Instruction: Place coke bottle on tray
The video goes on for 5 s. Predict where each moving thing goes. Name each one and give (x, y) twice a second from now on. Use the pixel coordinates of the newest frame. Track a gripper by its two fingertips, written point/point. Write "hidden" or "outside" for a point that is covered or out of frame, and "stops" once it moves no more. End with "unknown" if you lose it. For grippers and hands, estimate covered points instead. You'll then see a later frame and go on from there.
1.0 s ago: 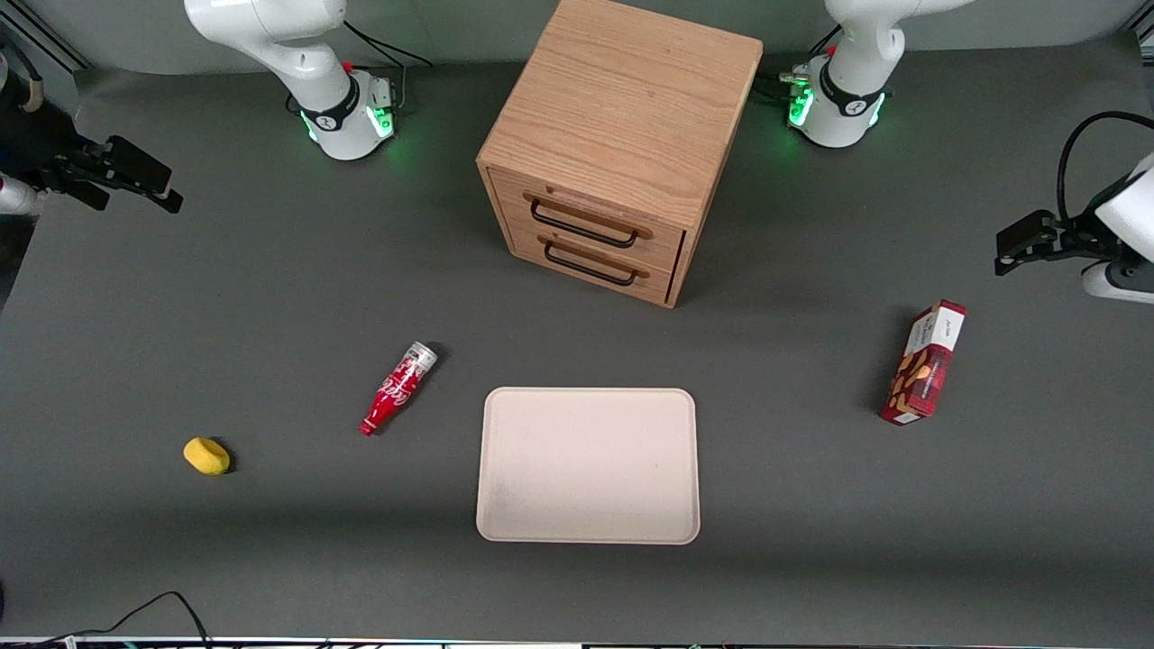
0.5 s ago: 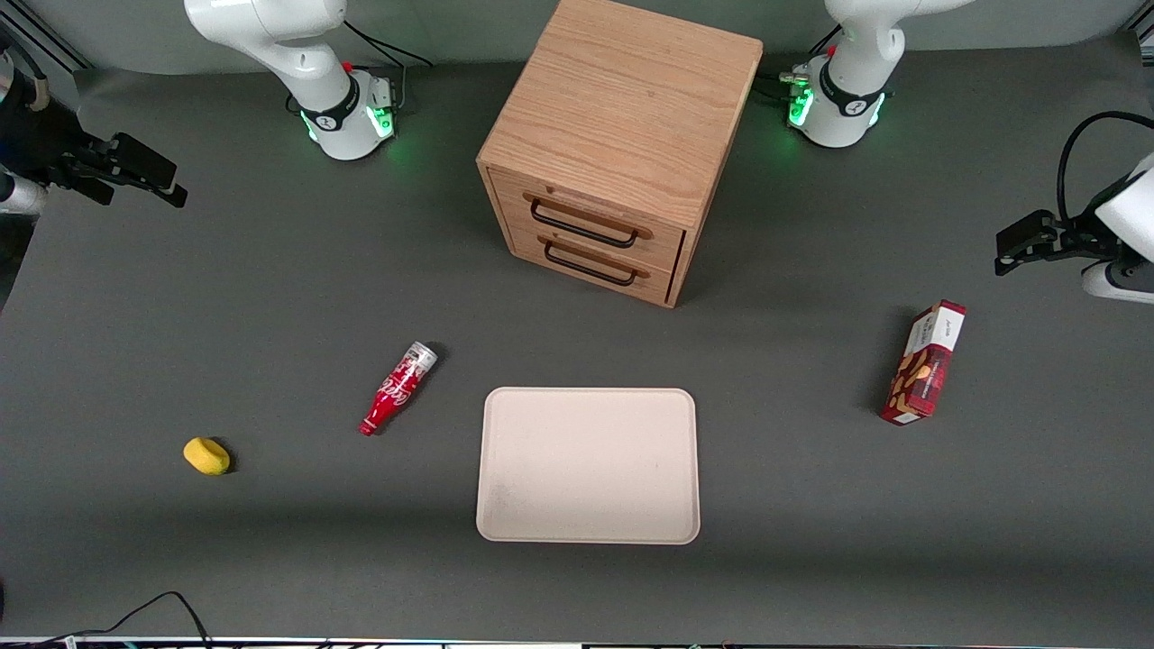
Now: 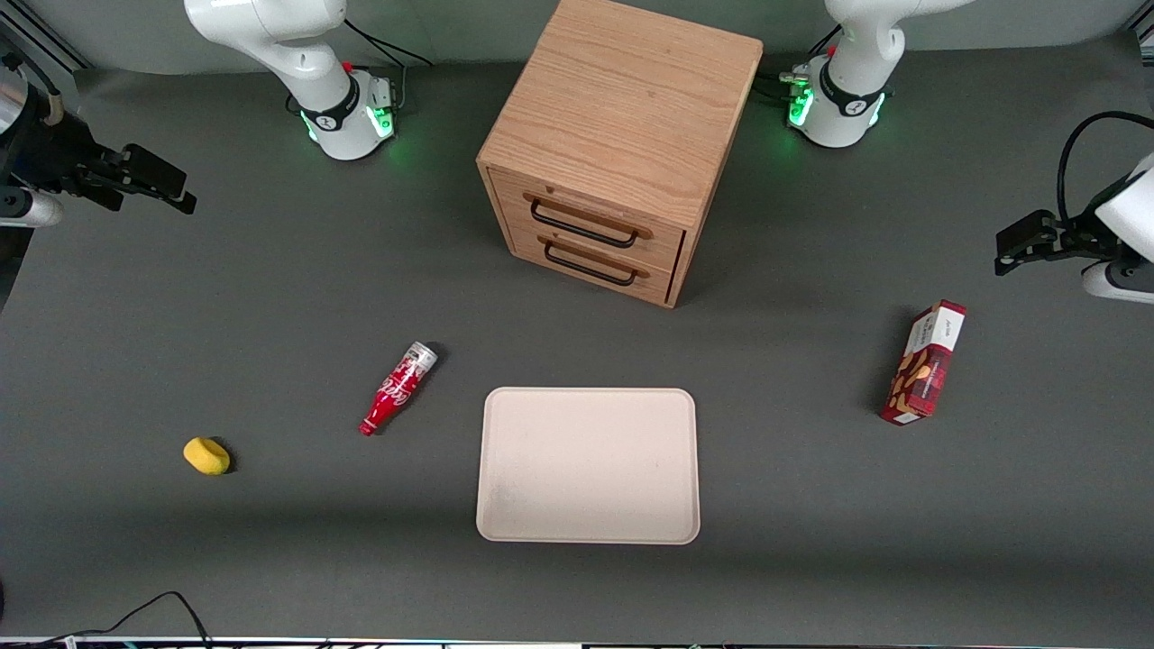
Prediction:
red coke bottle: (398, 388) (398, 388) (398, 388) (398, 388) (398, 388) (398, 388) (389, 388) (332, 374) (354, 390) (433, 426) (488, 451)
gripper: (125, 206)/(192, 208) (188, 243)/(251, 257) (323, 328)/(370, 357) (365, 368)/(401, 399) (384, 376)/(414, 407) (393, 380)/(414, 399) (388, 383)/(409, 399) (318, 372)/(348, 383) (324, 365)/(359, 372) (450, 431)/(480, 435) (479, 450)/(507, 453)

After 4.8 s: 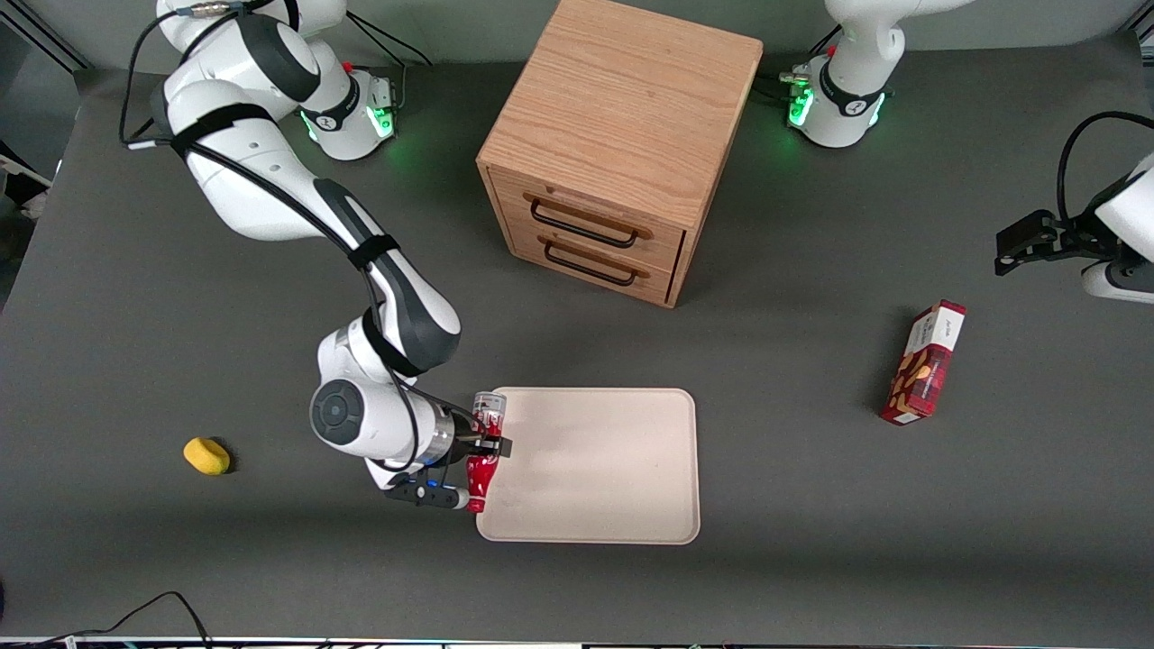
red coke bottle: (485, 449) (492, 456) (501, 453) (505, 454) (506, 454) (506, 454) (514, 455) (528, 456) (543, 458) (564, 460) (583, 461)
gripper: (477, 447)/(505, 450) (485, 454)/(511, 457) (478, 453)/(518, 457) (474, 453)/(519, 456) (474, 454)/(520, 457) (459, 462)/(508, 465) (345, 394)/(408, 400) (157, 250)/(227, 266) (122, 216)/(185, 231) (157, 219)/(220, 231) (153, 219)/(216, 231)

